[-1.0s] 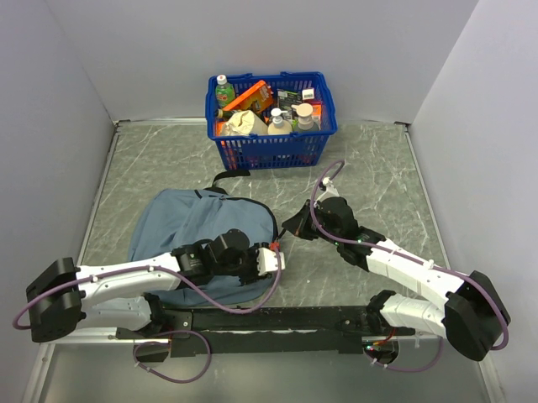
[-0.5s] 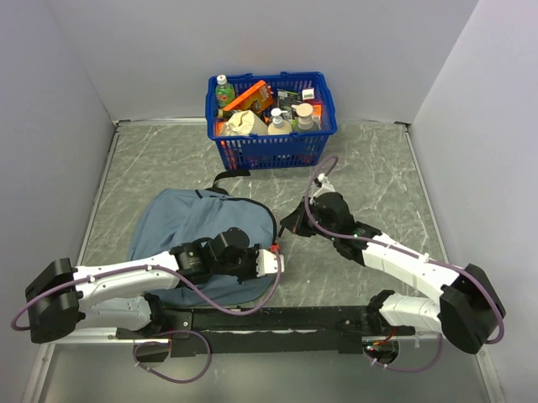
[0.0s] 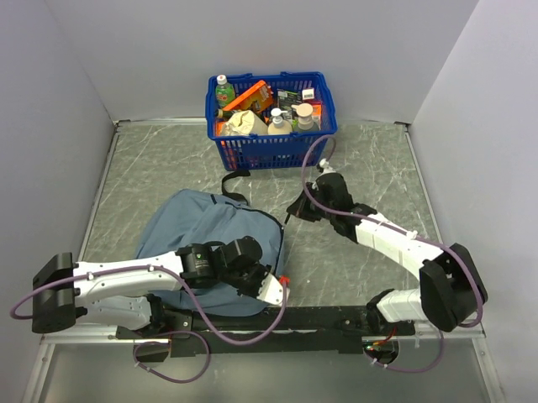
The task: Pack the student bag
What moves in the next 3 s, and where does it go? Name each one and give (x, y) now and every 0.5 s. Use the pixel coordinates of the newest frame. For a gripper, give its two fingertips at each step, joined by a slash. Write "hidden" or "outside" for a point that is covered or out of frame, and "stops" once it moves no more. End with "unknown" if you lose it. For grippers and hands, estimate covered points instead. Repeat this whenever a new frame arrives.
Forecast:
blue-gray backpack: (212, 250) (223, 245) (233, 241) (225, 236) (219, 235) stops
robot's left gripper: (272, 290)/(272, 290) (274, 290)/(274, 290) (262, 303)/(262, 303) (256, 298)/(256, 298) (252, 301)/(252, 301) (272, 273)/(252, 298) (243, 157)/(254, 191)
robot's right gripper: (289, 209)/(289, 209) (318, 212)/(318, 212) (300, 203)/(300, 203) (282, 194)/(282, 194) (266, 192)/(266, 192) (264, 172)/(265, 172) (283, 163)/(307, 167)

